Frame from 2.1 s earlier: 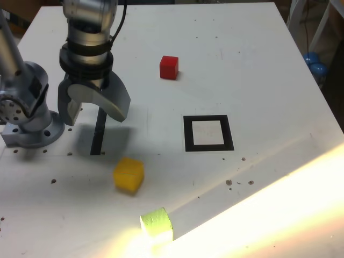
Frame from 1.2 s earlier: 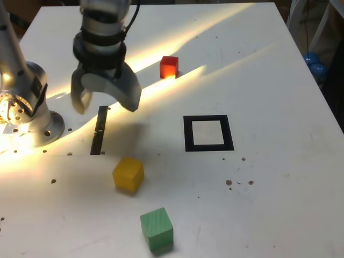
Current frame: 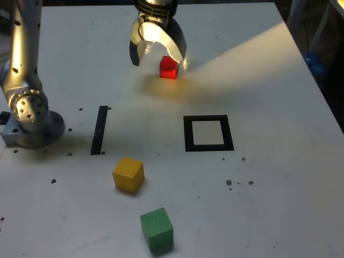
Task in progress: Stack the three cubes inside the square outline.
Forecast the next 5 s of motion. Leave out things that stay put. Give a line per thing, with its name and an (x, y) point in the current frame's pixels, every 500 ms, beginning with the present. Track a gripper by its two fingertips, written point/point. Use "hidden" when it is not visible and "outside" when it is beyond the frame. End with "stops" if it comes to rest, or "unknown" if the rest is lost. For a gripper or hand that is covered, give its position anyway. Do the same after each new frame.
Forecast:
red cube: (169, 68) (169, 68) (169, 68) (171, 68) (177, 76) (190, 98) (203, 120) (205, 128) stops
gripper: (179, 73)/(141, 62) (181, 77)/(153, 68) (171, 76)/(158, 72) (171, 76)/(159, 72) (187, 81)/(173, 78) (207, 109)/(192, 105) (211, 130)/(196, 126) (236, 143)/(192, 131) (229, 125)/(183, 114) (173, 134)/(127, 115) (156, 165)/(111, 142)

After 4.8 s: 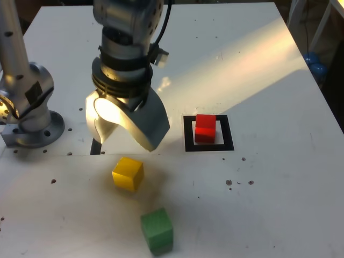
yellow cube: (128, 174) (128, 174) (128, 174) (129, 170) (133, 152) (181, 108) (201, 102) (205, 108) (205, 112) (205, 114) hidden
gripper: (157, 157)/(111, 134) (154, 184)/(113, 160) (132, 184)/(115, 174) (131, 183)/(116, 174) (139, 160)/(123, 152) (191, 116)/(173, 111) (209, 111)/(192, 107) (216, 120)/(197, 115) (234, 124)/(187, 111) (225, 128)/(175, 107) (214, 194)/(169, 156)

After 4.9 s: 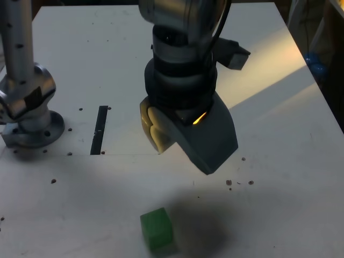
green cube: (157, 230) (157, 230) hidden hidden hidden (166, 142) (182, 104) (197, 84) (203, 90) (205, 96) (205, 98)
gripper: (221, 179)/(174, 144) (188, 225)/(149, 182) (171, 257)/(137, 211) (162, 248)/(142, 222) (157, 240)/(144, 223) (164, 193)/(148, 180) (201, 101)/(181, 96) (208, 97)/(189, 93) (215, 102)/(196, 98) (241, 110)/(190, 97) (215, 86)/(164, 75)

